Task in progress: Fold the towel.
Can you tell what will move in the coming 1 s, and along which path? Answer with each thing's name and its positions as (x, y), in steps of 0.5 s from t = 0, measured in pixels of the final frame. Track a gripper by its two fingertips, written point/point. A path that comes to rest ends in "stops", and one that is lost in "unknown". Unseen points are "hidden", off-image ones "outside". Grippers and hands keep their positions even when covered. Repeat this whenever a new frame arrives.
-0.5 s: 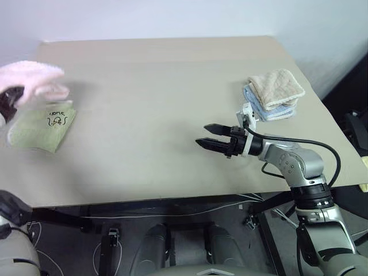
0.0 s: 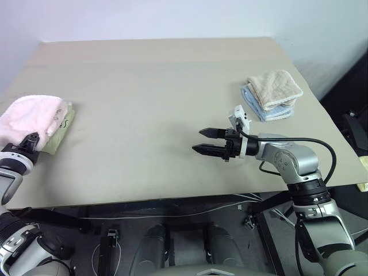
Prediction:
left gripper: (37, 133)/(39, 137) (42, 122)/(39, 140) (81, 124)/(98, 134)

